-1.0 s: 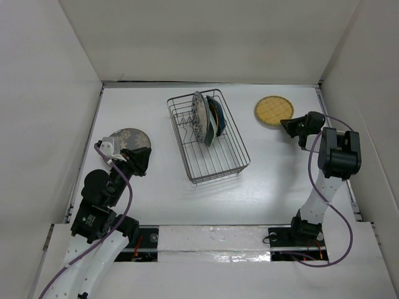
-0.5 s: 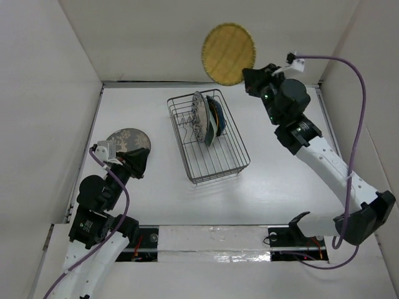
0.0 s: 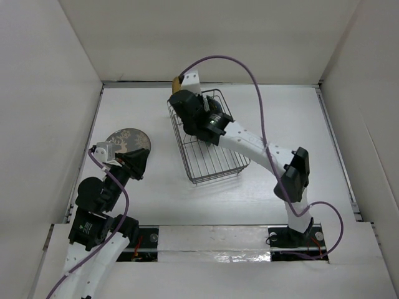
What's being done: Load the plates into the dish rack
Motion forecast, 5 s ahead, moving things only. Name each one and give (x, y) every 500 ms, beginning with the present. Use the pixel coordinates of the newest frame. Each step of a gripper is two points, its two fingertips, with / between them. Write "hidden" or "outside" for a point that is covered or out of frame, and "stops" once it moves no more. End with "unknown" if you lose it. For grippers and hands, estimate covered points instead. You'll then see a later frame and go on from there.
yellow woven plate: (179, 98) hidden hidden hidden hidden (195, 121) stops
grey plate with deer pattern: (126, 149) (126, 149) (126, 149) (126, 149) (126, 149) (126, 149) (126, 149) (125, 148) (122, 147) (125, 146) (134, 131)
left gripper: (149, 149)/(145, 149) (148, 150)/(145, 149) (148, 150)/(145, 149) (148, 150)/(145, 149) (138, 149)/(135, 149) (128, 150)/(125, 149) (125, 151)/(122, 150) stops
right gripper: (178, 103)/(181, 103) (179, 116)/(183, 115) (181, 123)/(185, 122) (189, 122)/(193, 121) (163, 130)/(166, 142) (137, 140)/(137, 164) (139, 150)/(134, 167) (137, 154)/(132, 162) (135, 161)/(137, 163) (140, 158)/(142, 160) (151, 142)/(154, 145)

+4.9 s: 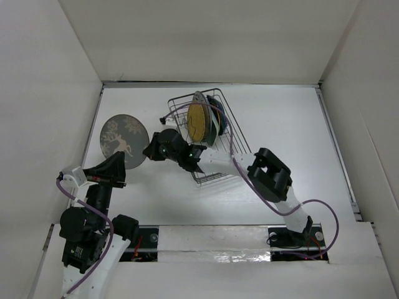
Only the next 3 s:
grey plate with deer pattern: (125, 141) (168, 89) (196, 93) (186, 110) (188, 117) (190, 120) (190, 120)
left gripper: (125, 152)/(121, 151) (125, 152)/(121, 151) (128, 150)/(124, 149) (129, 150)/(125, 149) (135, 149)/(129, 148) (140, 148)/(130, 147) (145, 148)/(127, 148)
right gripper: (143, 151)/(145, 154) (185, 107)/(187, 109) (207, 109)/(210, 108) (185, 117)/(189, 115) (186, 123)/(190, 121) (193, 125)/(198, 129) (210, 120)/(216, 137)

